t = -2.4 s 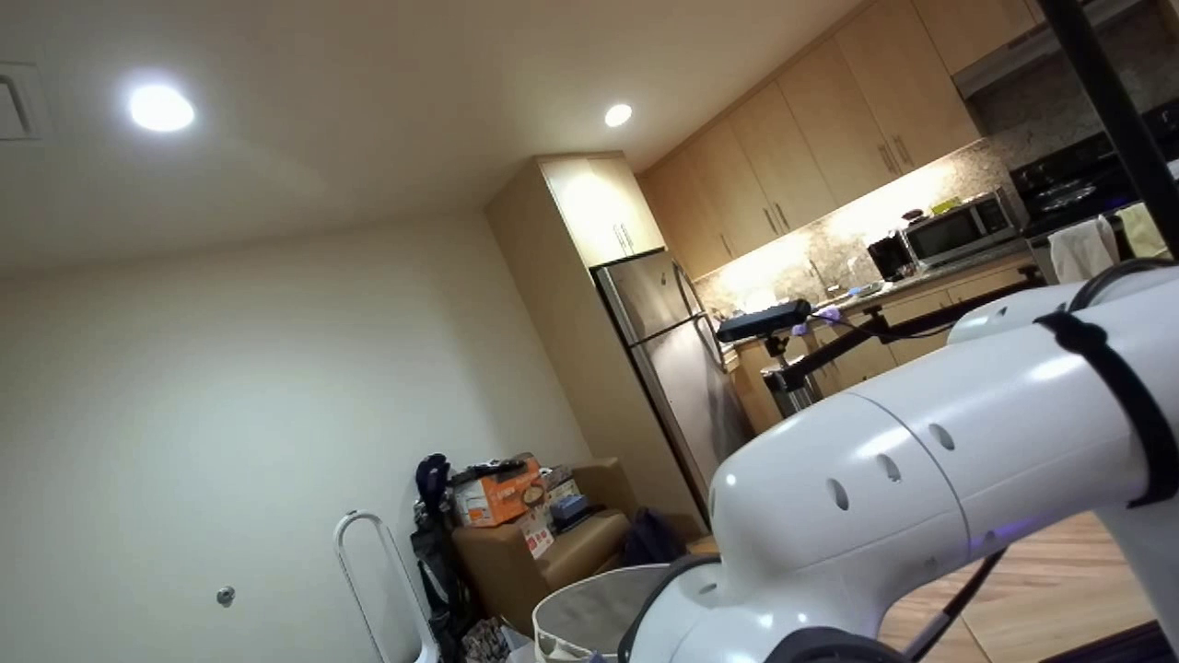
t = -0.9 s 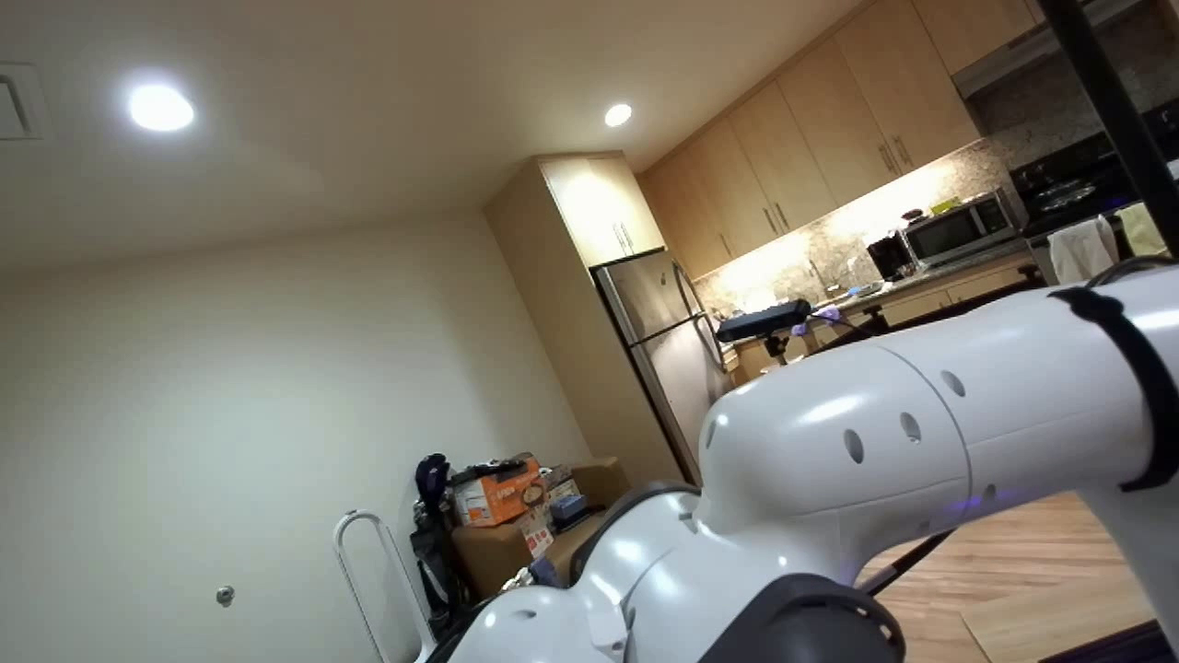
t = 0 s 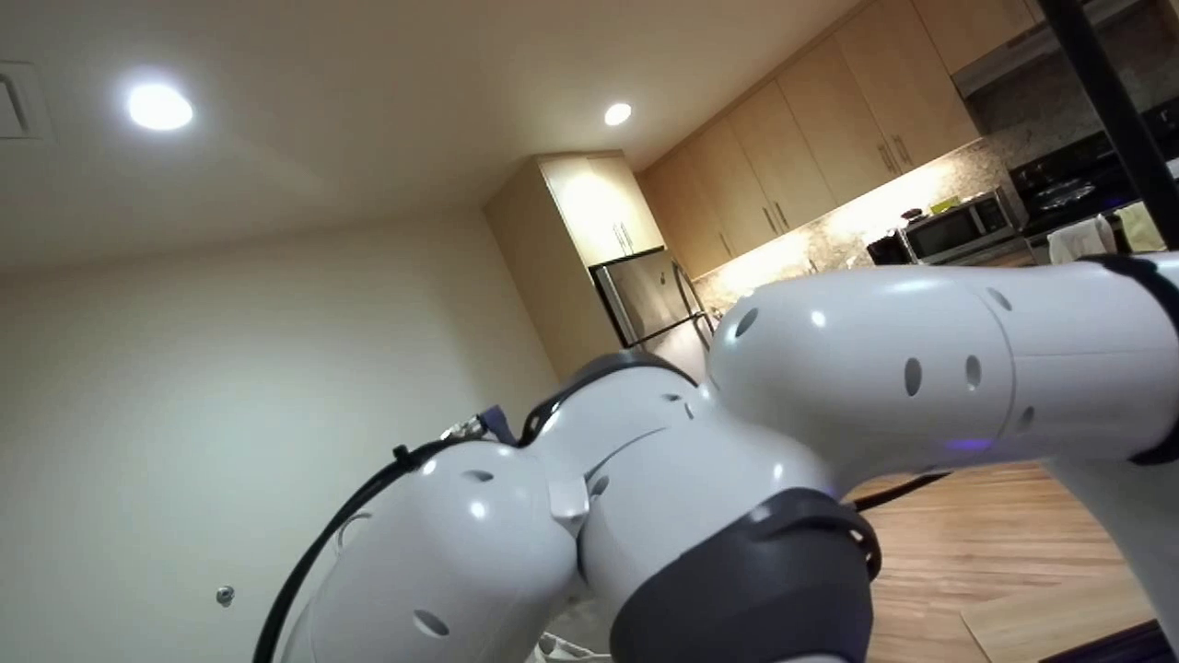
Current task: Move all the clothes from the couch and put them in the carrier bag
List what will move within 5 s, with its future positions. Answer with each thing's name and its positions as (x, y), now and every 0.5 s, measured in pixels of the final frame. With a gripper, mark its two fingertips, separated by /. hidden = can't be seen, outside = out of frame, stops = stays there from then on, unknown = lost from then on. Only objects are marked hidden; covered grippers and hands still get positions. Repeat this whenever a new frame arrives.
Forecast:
plaid shirt: hidden hidden hidden hidden hidden (313, 627) (397, 619) (395, 592) (440, 487) (545, 392) (547, 389)
gripper: outside outside outside (196, 524)/(196, 529) (217, 526)/(217, 531) (310, 526)/(309, 530) (392, 516)/(390, 520) (359, 483)/(356, 487) (386, 310)/(383, 312) (441, 180)/(438, 182) (462, 191)/(459, 193)

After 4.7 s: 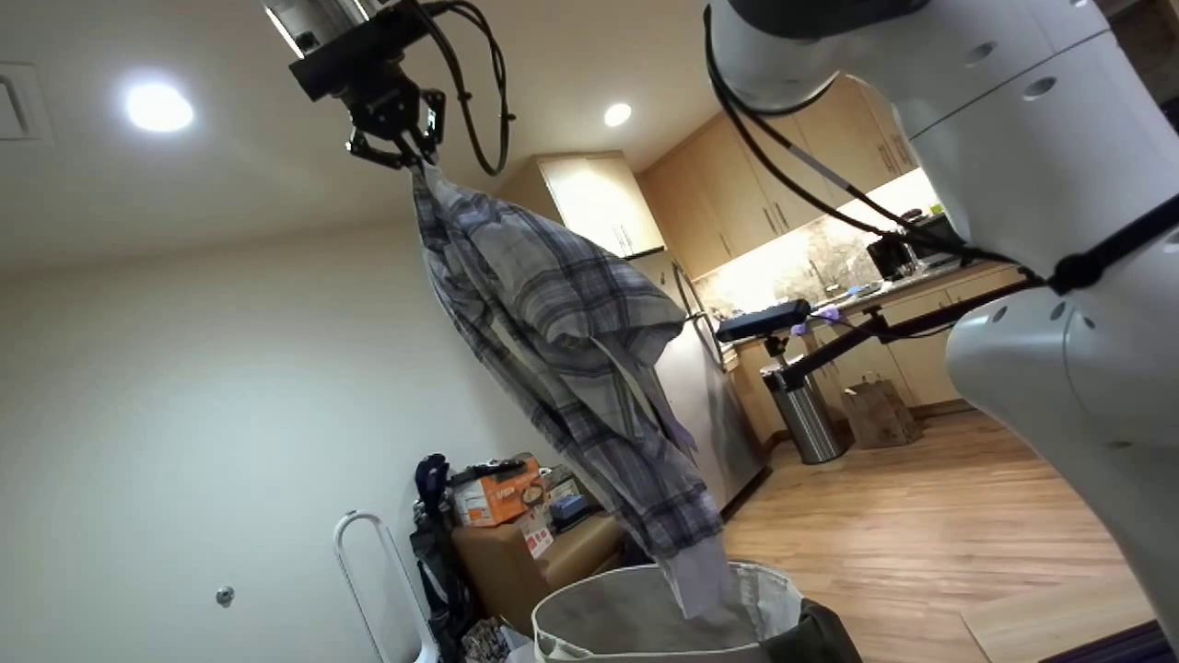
plaid shirt: (578, 365) (531, 401) (641, 396) (619, 487) (664, 528) (715, 546) (727, 553) (738, 560) (727, 561) (709, 560) (711, 578)
gripper: (440, 182)/(437, 184) (487, 192)/(484, 194) (530, 224)/(528, 226) (546, 310)/(543, 311) (608, 369)/(605, 371) (658, 379)/(655, 380) (669, 403)/(666, 404) (698, 417)/(695, 418) (675, 413)/(672, 414) (654, 418)/(651, 419) (654, 441)/(651, 442)

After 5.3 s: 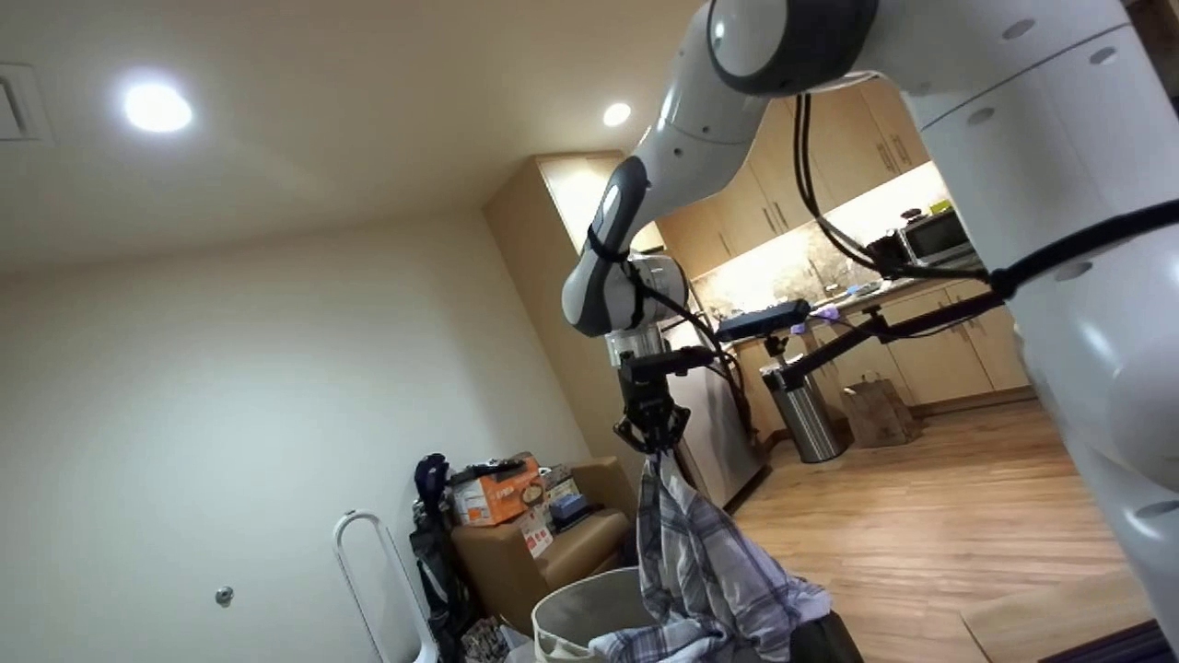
plaid shirt: (715, 589) (718, 607) (694, 626) (668, 646) (661, 650) (674, 648) stops
gripper: (666, 474)/(664, 475) (682, 508)/(680, 510) (667, 526)/(664, 527) (636, 616)/(633, 618) (670, 632)/(658, 640) (625, 557)/(593, 572) (520, 539)/(476, 555) outside outside outside outside

